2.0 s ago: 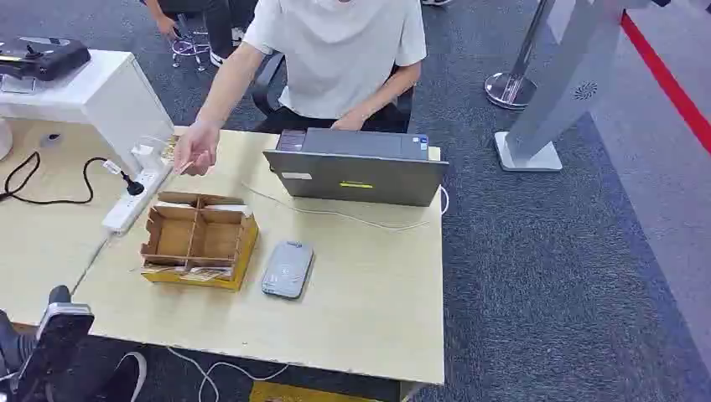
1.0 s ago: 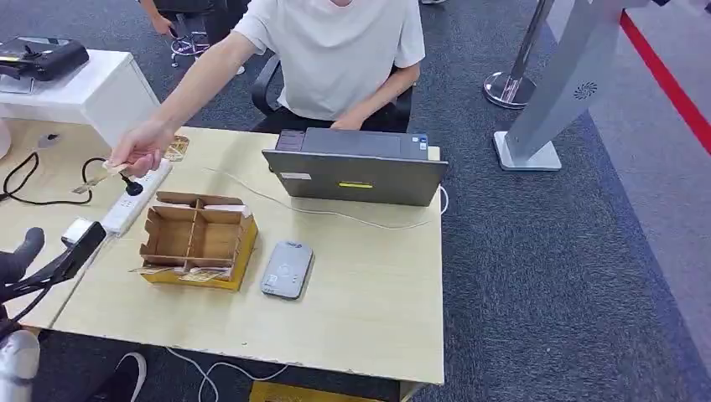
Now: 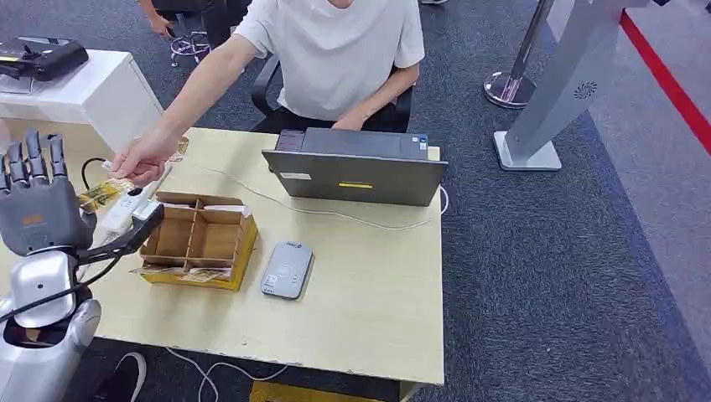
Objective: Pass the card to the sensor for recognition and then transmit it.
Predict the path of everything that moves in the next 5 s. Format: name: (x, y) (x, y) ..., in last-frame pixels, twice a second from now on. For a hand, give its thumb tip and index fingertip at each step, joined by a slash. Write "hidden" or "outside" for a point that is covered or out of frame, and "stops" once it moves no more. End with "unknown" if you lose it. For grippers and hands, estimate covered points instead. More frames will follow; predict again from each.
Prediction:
gold card: (102, 193) (116, 190) (129, 187) (147, 190) (179, 202) (232, 229) (245, 258) (259, 270) (262, 273) (218, 228) (154, 189)
robot hand: (89, 211)/(56, 135) (105, 203)/(82, 153) (120, 195)/(109, 170) (143, 195)/(135, 175) (177, 206)/(171, 187) (229, 233)/(225, 214) (244, 263)/(242, 245) (253, 274)/(254, 256) (257, 278)/(258, 259) (213, 234)/(209, 214) (146, 199)/(138, 178)
human hand on the left: (117, 174)/(127, 180) (129, 176)/(138, 182) (142, 178)/(149, 184) (228, 146)/(226, 154) (276, 133)/(269, 140) (278, 137)/(271, 143) (278, 137)/(271, 143) (274, 138)/(268, 145) (255, 145)/(246, 153) (221, 167)/(230, 168) (156, 168)/(170, 175)

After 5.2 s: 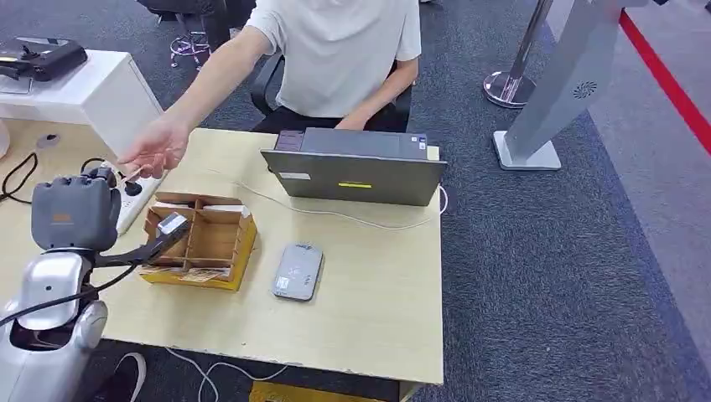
gold card: (127, 179) (178, 153) (209, 150) stops
gold card: (207, 273) (207, 273) (207, 273) (207, 273) (207, 273) (207, 273) (207, 273) (207, 273) (206, 275) (199, 267) (185, 230)
gray card reader: (298, 272) (298, 272) (298, 272) (298, 272) (289, 276) (278, 281) stops
robot hand: (117, 191)/(108, 170) (132, 213)/(118, 144) (165, 245)/(162, 177) (187, 281)/(189, 214) (187, 288)/(189, 223) (182, 288)/(182, 225) (188, 293)/(190, 233) (191, 291)/(193, 240) (197, 284)/(197, 264) (192, 274)/(190, 255) (177, 240)/(172, 222)
human hand on the left: (122, 161)/(134, 175) (172, 150)/(183, 157) (225, 170)/(218, 176) (270, 200)/(264, 210) (285, 226)/(277, 237) (293, 251)/(281, 262) (295, 250)/(286, 260) (258, 161)/(253, 168) (251, 136)/(243, 143) (236, 144)/(237, 151) (210, 160)/(225, 166)
human hand on the right: (339, 124)/(336, 132) (336, 124)/(332, 132) (347, 126)/(348, 134) (366, 128)/(373, 136) (370, 129)/(378, 137) (370, 129)/(378, 137) (370, 129)/(378, 137) (370, 129)/(378, 137) (372, 131)/(378, 139) stops

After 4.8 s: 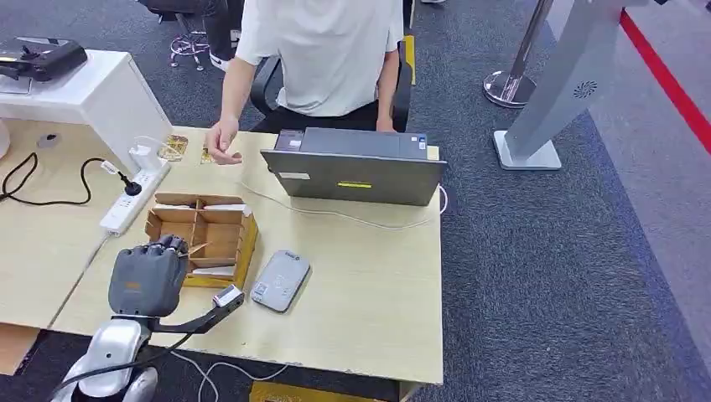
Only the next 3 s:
gold card: (190, 251) (177, 199) (146, 190) (161, 205) (189, 224) (201, 247) (204, 272)
robot hand: (184, 259)/(180, 240) (167, 212)/(161, 195) (134, 200)/(128, 181) (135, 222)/(125, 183) (145, 251)/(130, 187) outside outside
human hand on the left: (213, 154)/(227, 162) (204, 169)/(222, 172) (141, 167)/(154, 184) (148, 185)/(154, 204) (176, 209)/(177, 226) (196, 210)/(191, 231) (212, 195)/(200, 225)

